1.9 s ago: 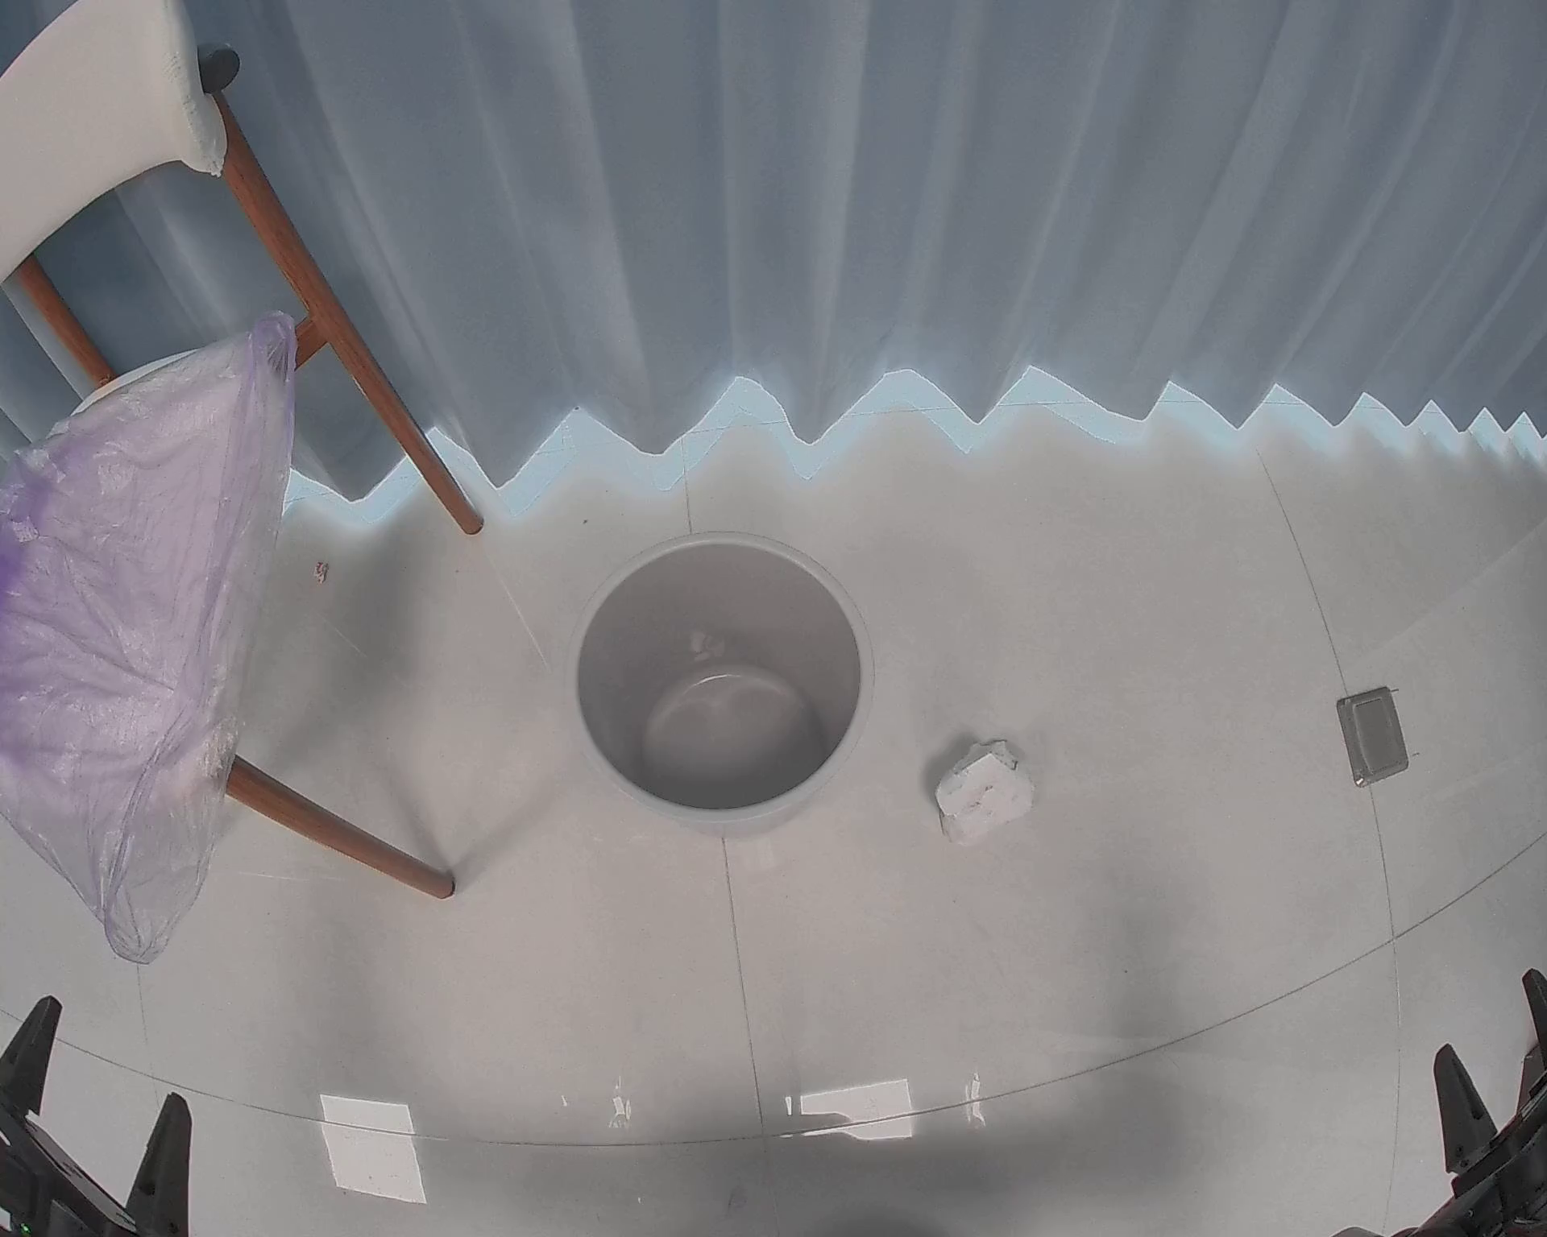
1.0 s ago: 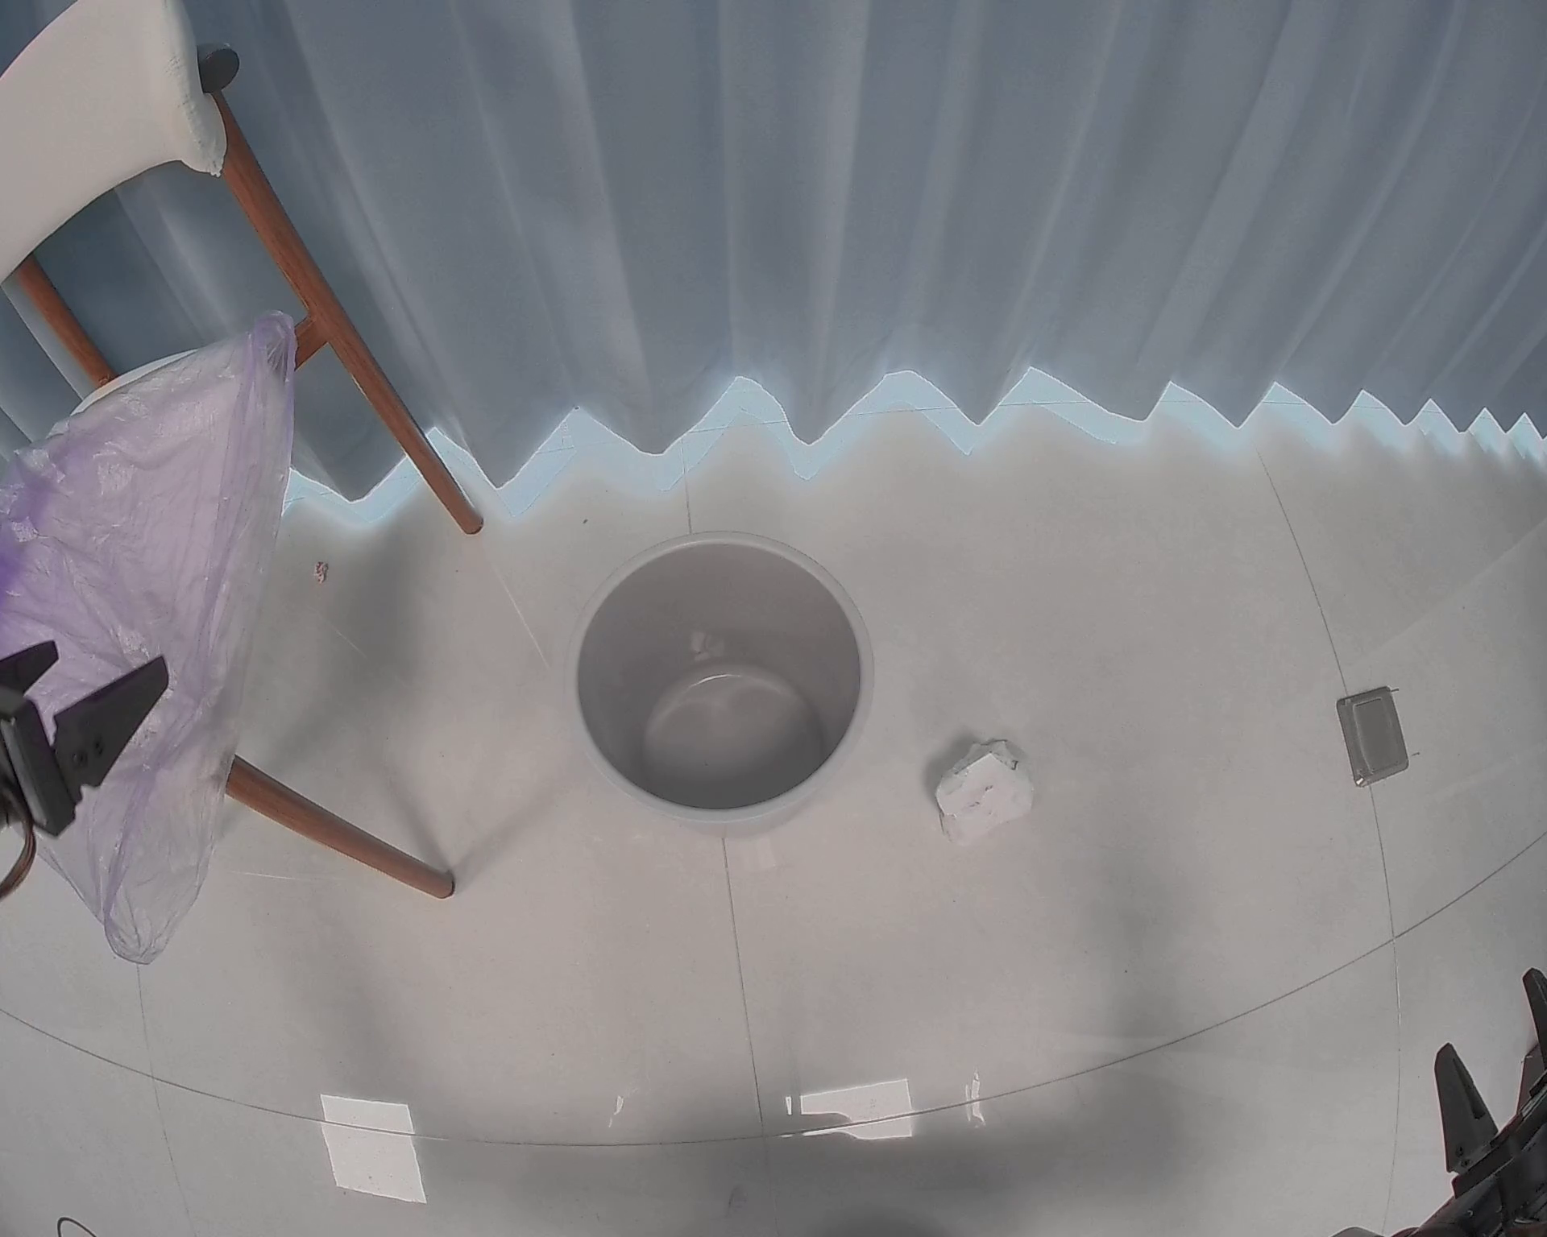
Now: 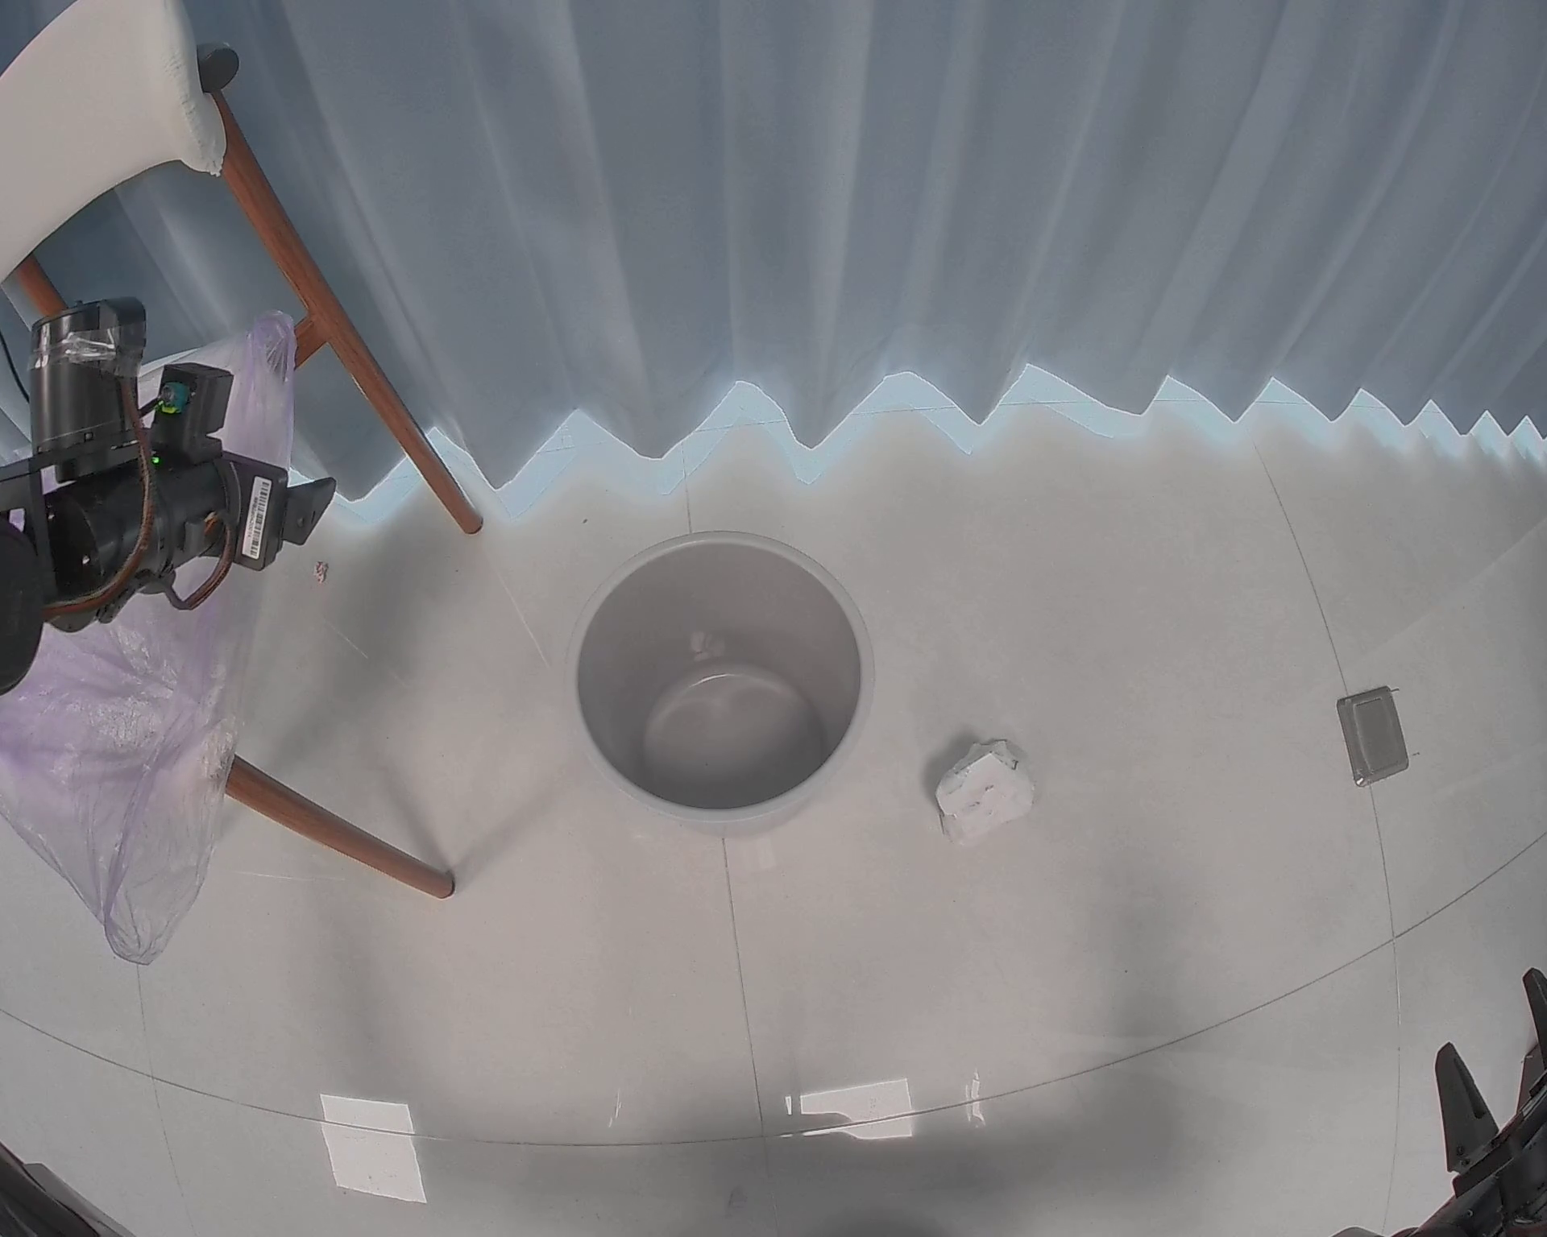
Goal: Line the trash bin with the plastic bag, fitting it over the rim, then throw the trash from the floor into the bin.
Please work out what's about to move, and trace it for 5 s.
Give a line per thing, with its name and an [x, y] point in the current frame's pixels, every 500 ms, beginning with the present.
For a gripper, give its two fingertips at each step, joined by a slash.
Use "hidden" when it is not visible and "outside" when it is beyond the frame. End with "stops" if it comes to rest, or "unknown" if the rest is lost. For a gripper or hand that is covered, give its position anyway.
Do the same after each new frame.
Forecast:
purple plastic bag: [135, 618] [135, 618] [135, 621] [144, 626] [227, 620] [360, 607] [455, 545] [546, 536] [604, 635] [627, 668] [644, 710]
robot's left gripper: [202, 447]/[322, 482] [206, 475]/[322, 511] [197, 498]/[280, 523] [236, 482]/[245, 484] [294, 417]/[302, 414] [470, 240]/[477, 233] [584, 197]/[589, 187] [591, 255]/[596, 246] [549, 444]/[555, 439] [542, 445]/[548, 441] [612, 468]/[619, 465]

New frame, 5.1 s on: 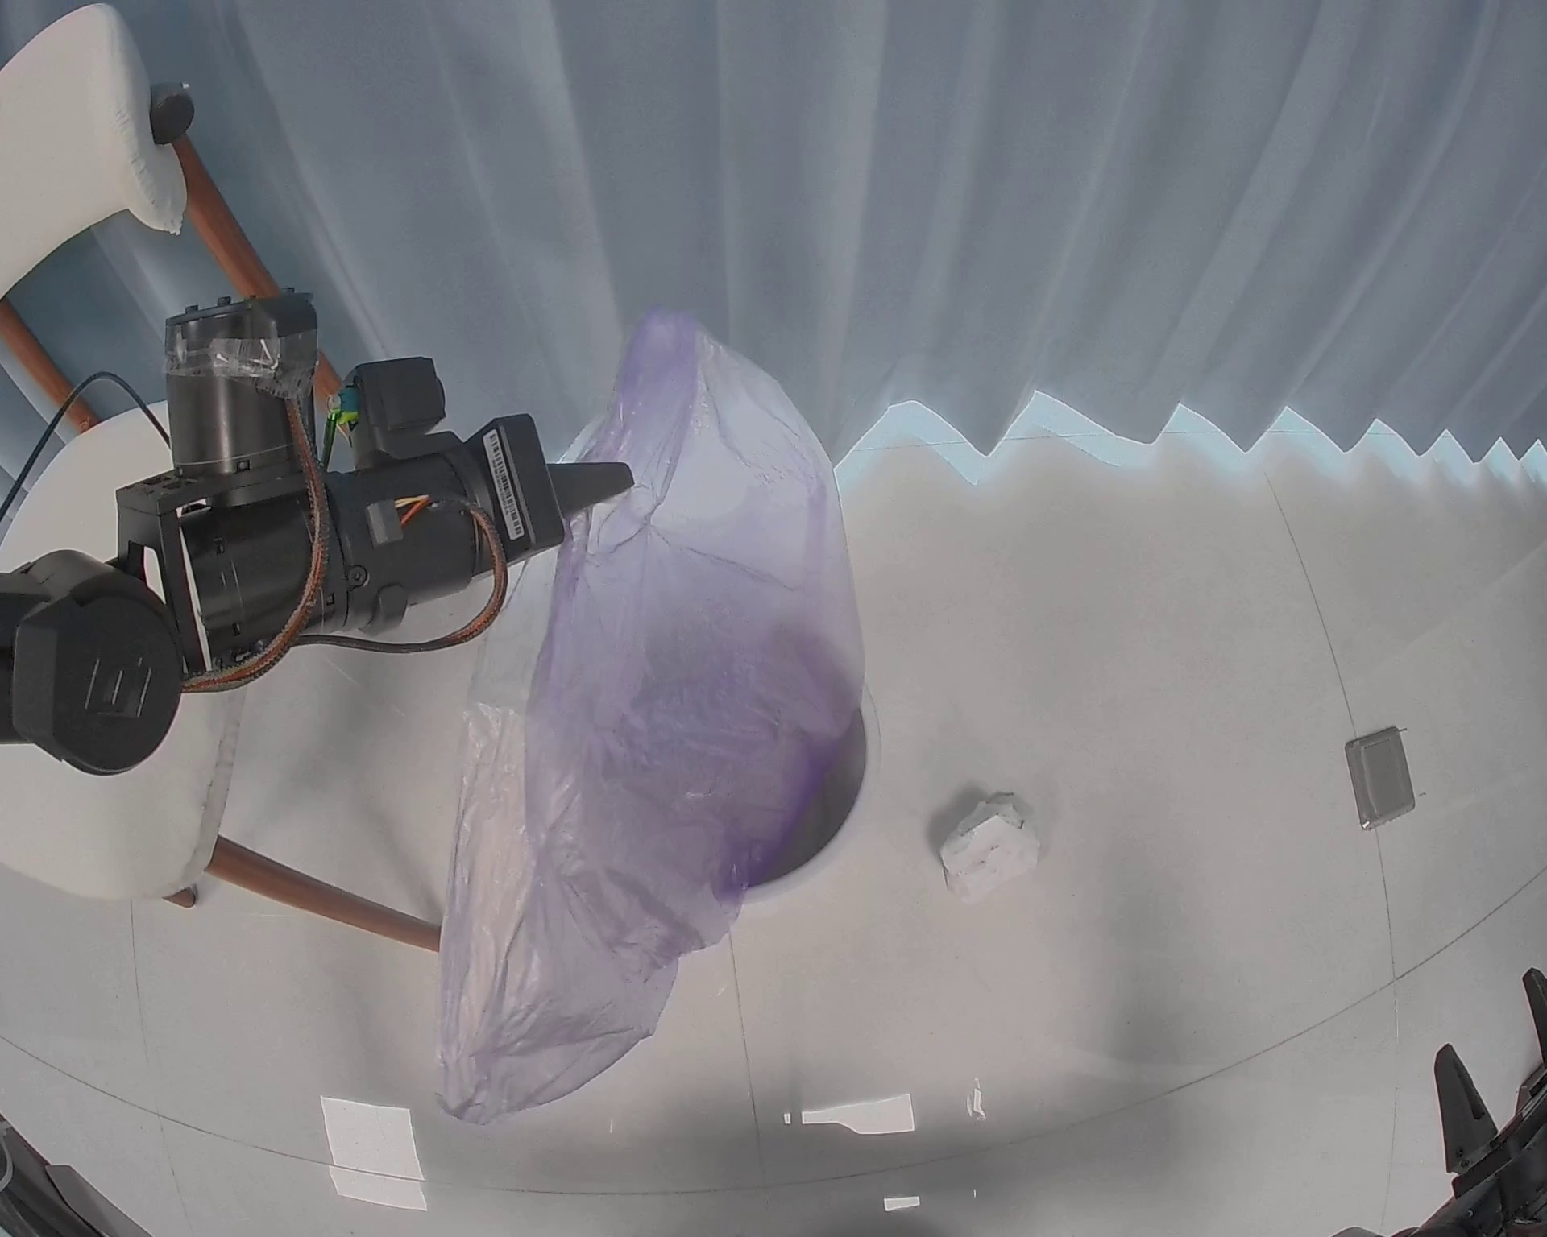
purple plastic bag: [648, 720] [648, 783] [648, 845] [651, 860] [656, 862] [660, 865] [658, 867] [638, 876] [631, 877] [647, 865] [662, 853]
robot's left gripper: [615, 471]/[622, 468] [619, 591]/[626, 589] [609, 709]/[617, 713] [644, 681]/[652, 684] [685, 678]/[693, 682] [720, 652]/[728, 656] [738, 653]/[746, 657] [745, 633]/[754, 637] [761, 619]/[769, 622] [789, 604]/[797, 607] [807, 608]/[815, 611]
robot's right gripper: [1441, 1057]/[1521, 984] [1441, 1057]/[1521, 985] [1444, 1057]/[1523, 980] [1438, 961]/[1500, 885] [1241, 822]/[1325, 775] [1066, 666]/[1073, 663] [877, 617]/[883, 615] [681, 710]/[687, 705] [786, 699]/[793, 696] [908, 813]/[914, 809] [729, 1065]/[735, 1058]

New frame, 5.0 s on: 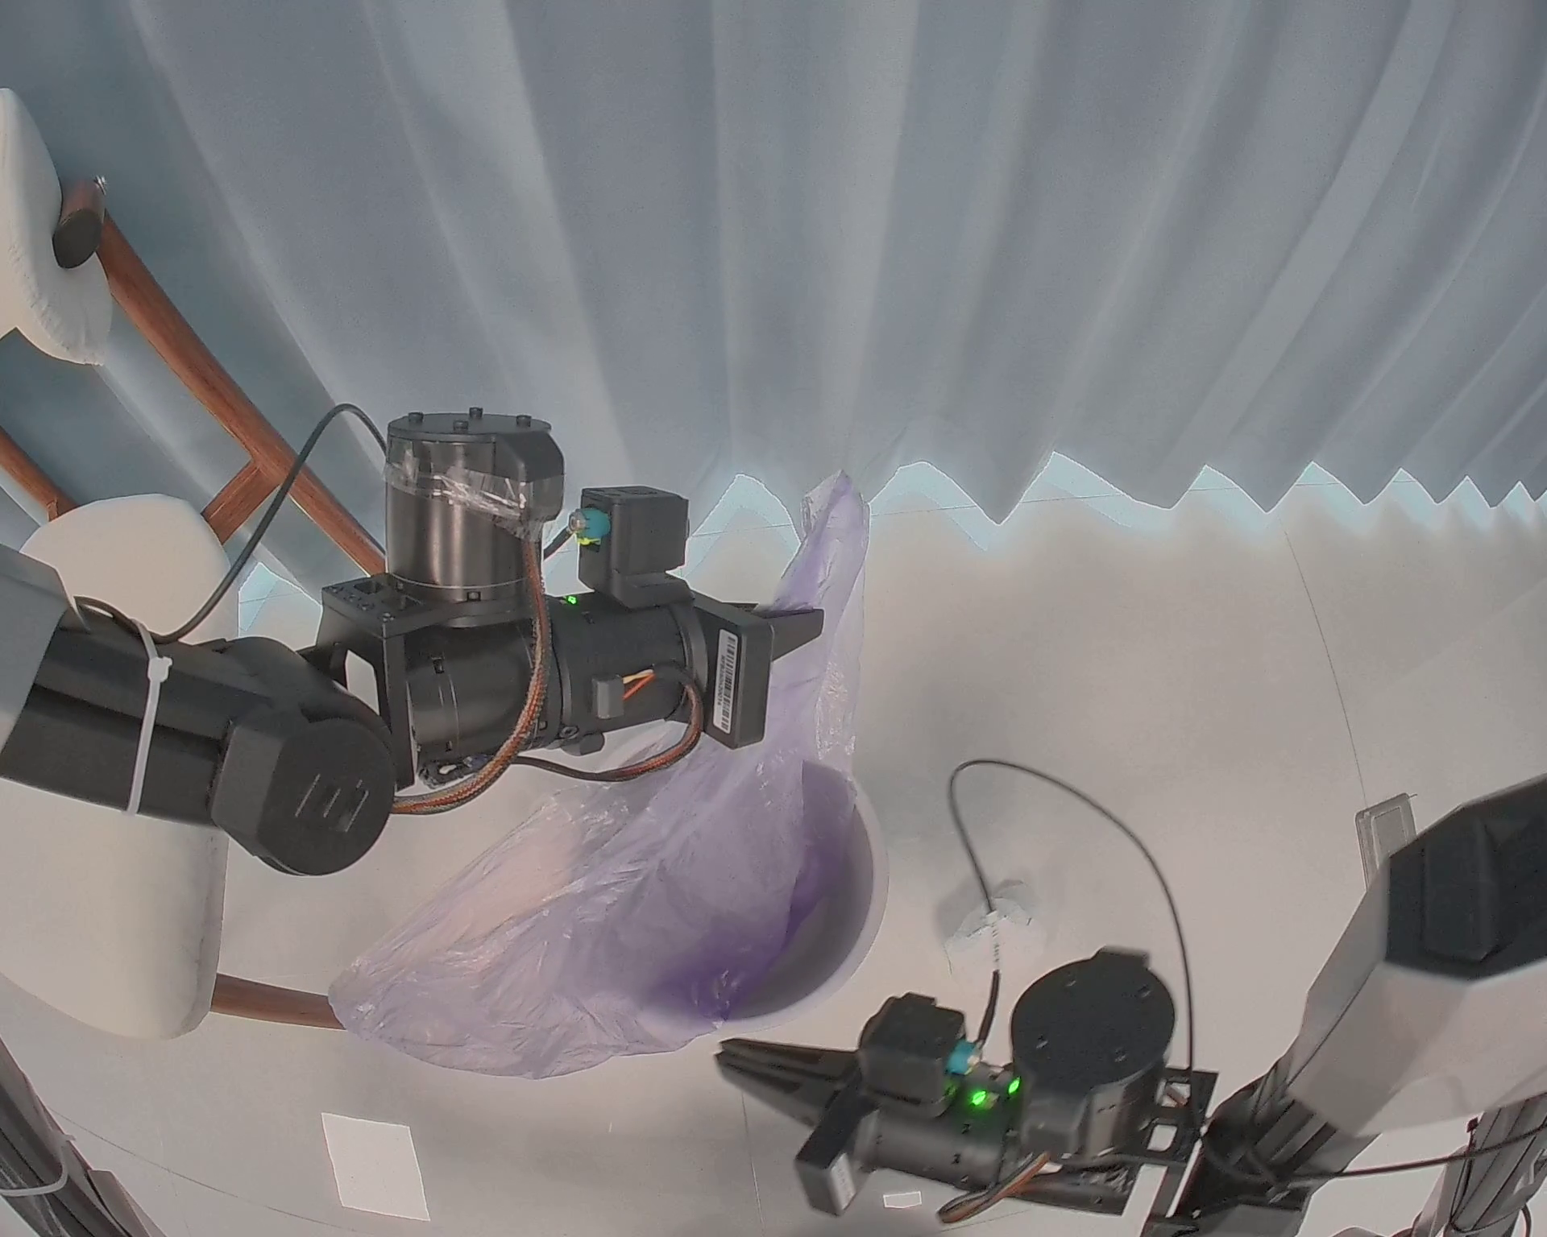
purple plastic bag: [662, 853] [666, 852] [670, 850] [683, 844] [692, 844] [699, 849] [705, 854] [692, 890] [737, 936] stops
robot's left gripper: [807, 608]/[815, 611] [811, 609]/[819, 612] [814, 599]/[822, 602] [813, 604]/[821, 607] [814, 618]/[822, 621] [810, 661]/[818, 664] [777, 674]/[785, 678] [758, 771]/[765, 776] [841, 980]/[845, 989] [833, 942]/[838, 950] [843, 934]/[848, 943]
robot's right gripper: [729, 1065]/[735, 1058] [548, 1101]/[554, 1094] [488, 1136]/[494, 1131] [499, 1043]/[506, 1039] [641, 890]/[649, 888] [709, 863]/[716, 861] [691, 1075]/[698, 1070] [965, 1064]/[971, 1059] [1065, 893]/[1096, 885] [1001, 995]/[1106, 979] [960, 833]/[1075, 862]

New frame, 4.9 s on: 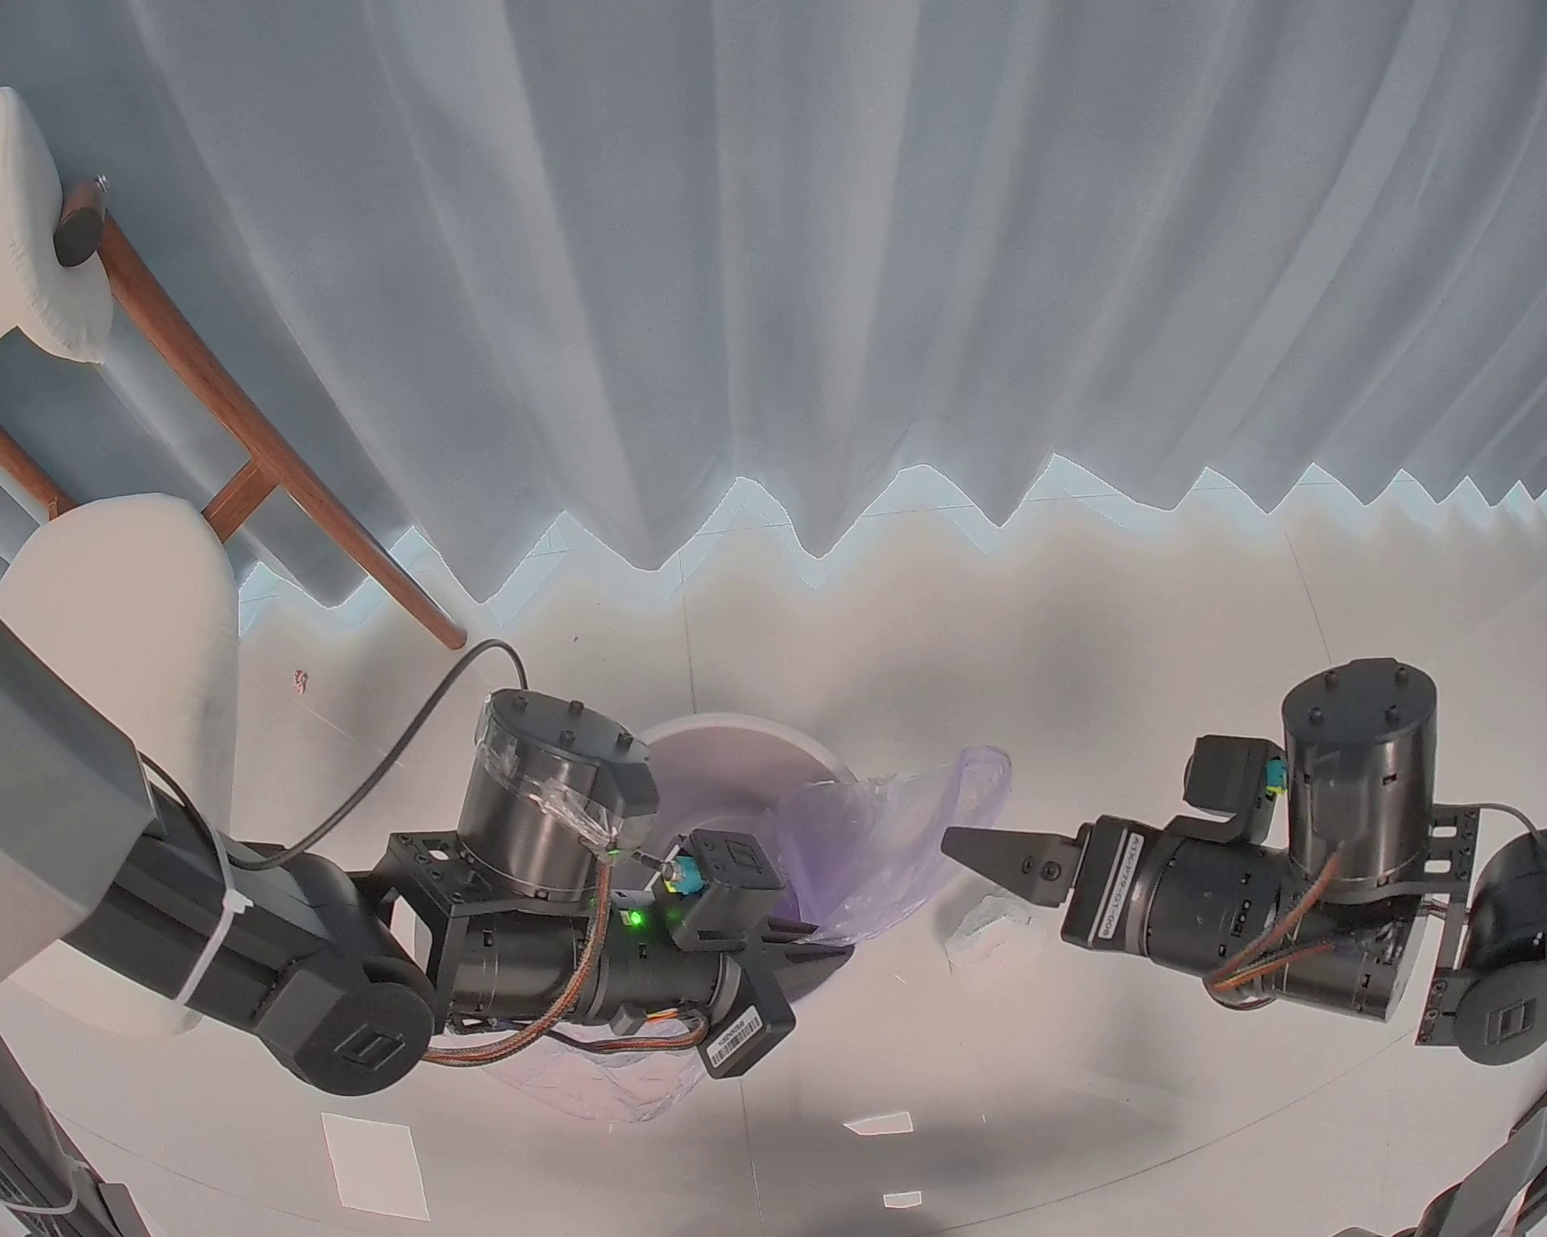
robot's left gripper: [841, 936]/[846, 945] [849, 922]/[854, 931] [854, 924]/[859, 932] [851, 918]/[857, 926] [846, 909]/[852, 917] [846, 911]/[852, 919] [802, 864]/[910, 983] [613, 887]/[730, 998] [481, 899]/[556, 1035] [455, 907]/[517, 1035] [465, 884]/[525, 1005]
robot's right gripper: [950, 853]/[1065, 878] [1006, 783]/[1112, 824] [986, 756]/[1094, 794] [980, 813]/[1091, 841] [919, 860]/[1039, 876] [908, 836]/[996, 850] [944, 835]/[951, 835] stops

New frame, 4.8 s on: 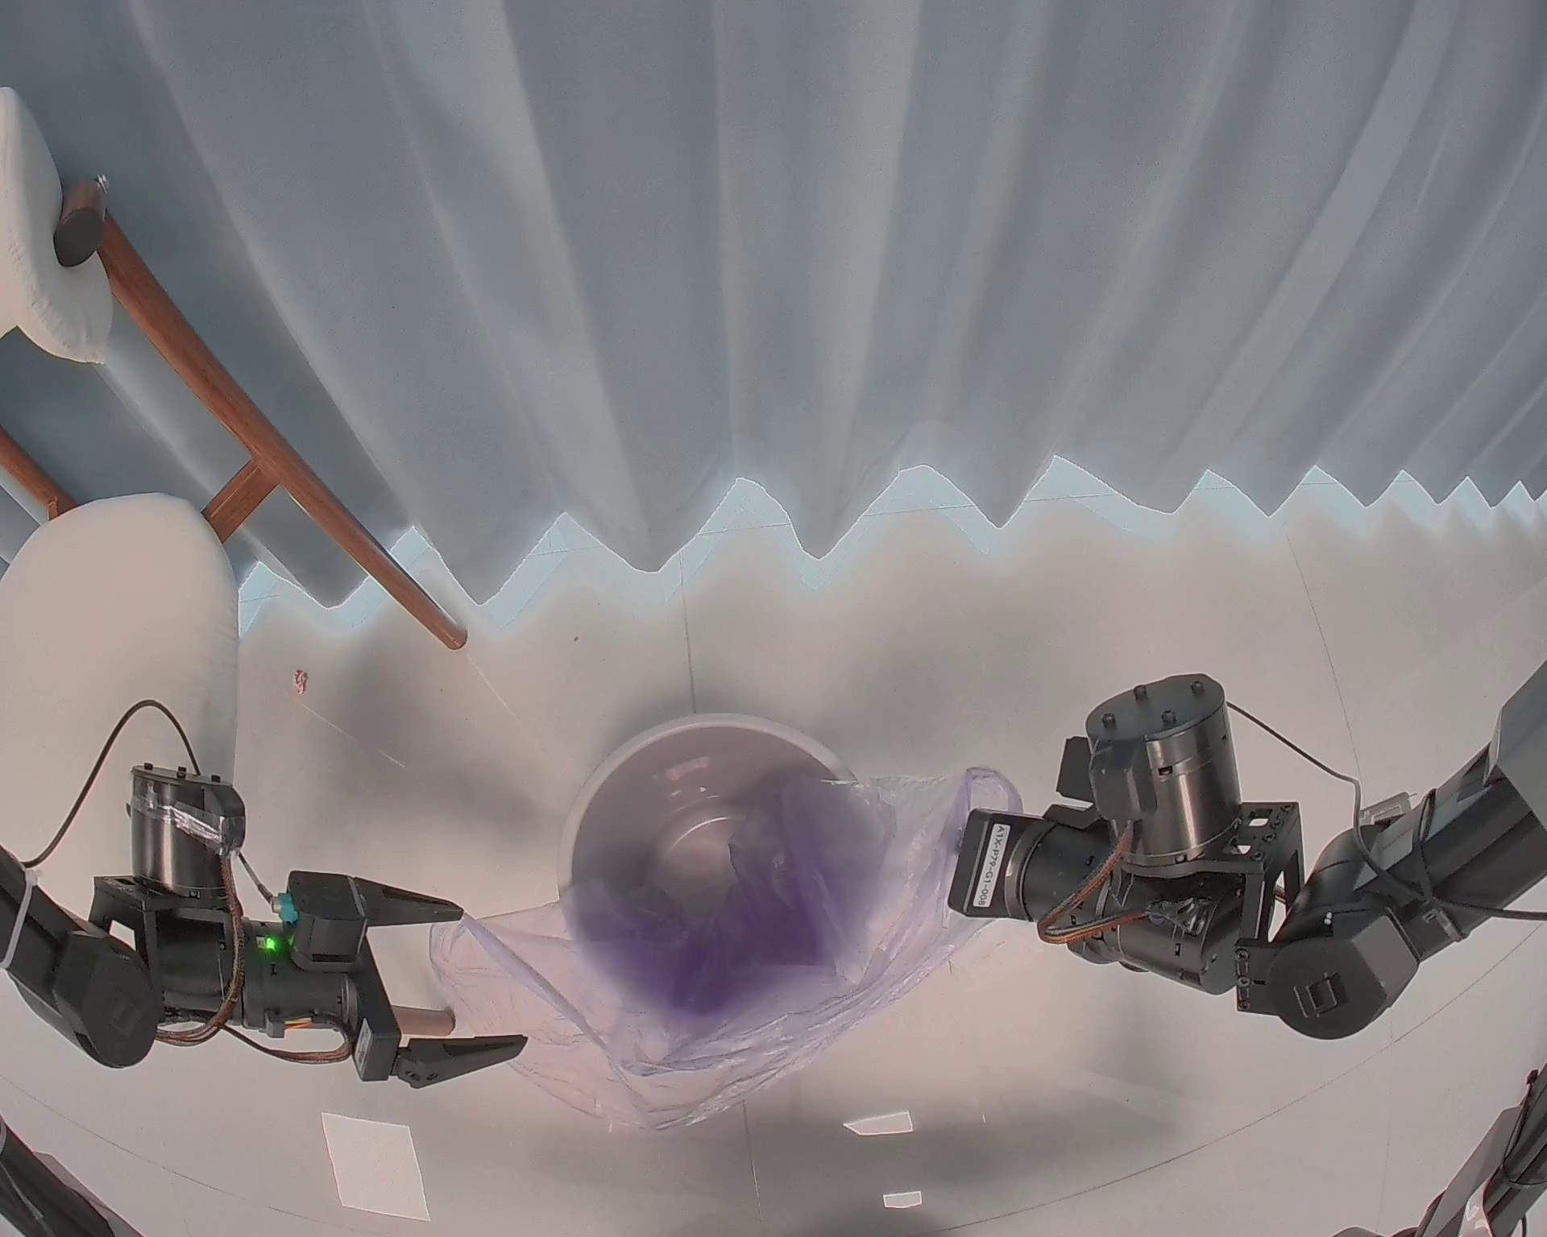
purple plastic bag: [732, 952] [736, 952] [740, 952] [748, 941] [763, 884] [755, 807] [726, 782] [721, 774] [714, 769] [712, 776] [708, 794]
robot's left gripper: [459, 910]/[519, 1036] [477, 861]/[536, 976] [485, 878]/[538, 974] [531, 926]/[535, 930] [530, 853]/[536, 852] [530, 754]/[535, 751] [466, 775]/[471, 771] [466, 742]/[471, 738] [467, 780]/[472, 777] [470, 841]/[476, 838] [482, 842]/[488, 840]
robot's right gripper: [949, 844]/[956, 844] [949, 844]/[956, 845] [951, 844]/[958, 845] [952, 824]/[959, 824] [955, 744]/[962, 744] [958, 689]/[965, 689] [1003, 778]/[1009, 778] [966, 707]/[972, 707] [939, 697]/[945, 697] [943, 765]/[949, 764] [929, 771]/[935, 770]

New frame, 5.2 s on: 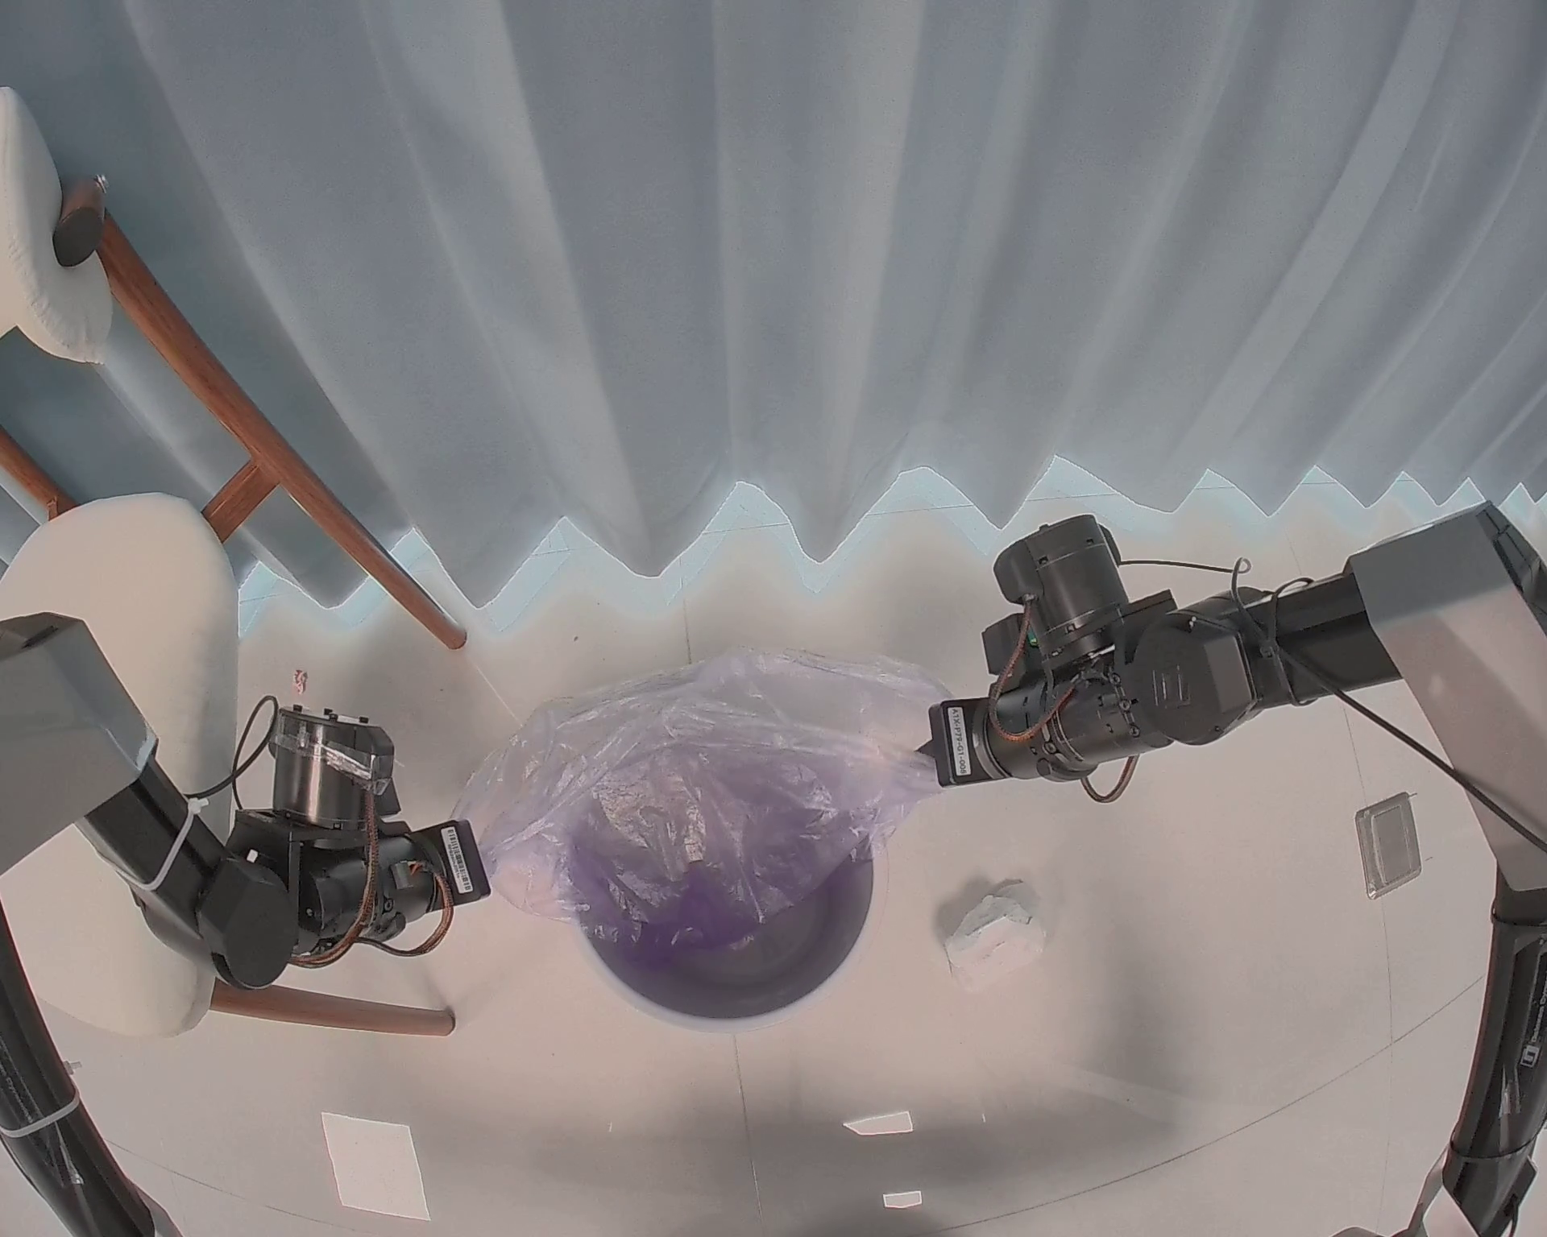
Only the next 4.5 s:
purple plastic bag: [699, 797] [711, 807] [706, 809] [708, 818] [709, 827] [712, 835] stops
robot's left gripper: [465, 857]/[475, 854] [429, 865]/[526, 835] [423, 872]/[520, 842] [412, 862]/[505, 818] [406, 796]/[495, 745] [502, 691]/[583, 654] [607, 682]/[690, 712] [639, 683]/[724, 731] [668, 698]/[742, 771] [651, 713]/[721, 790]
robot's right gripper: [922, 767]/[957, 762] [894, 760]/[1005, 776] [842, 794]/[962, 804] [813, 806]/[936, 831] [895, 862]/[903, 864] [883, 965]/[890, 964] [882, 970]/[890, 970] [884, 975]/[892, 975] [900, 992]/[908, 992] [899, 991]/[907, 990]

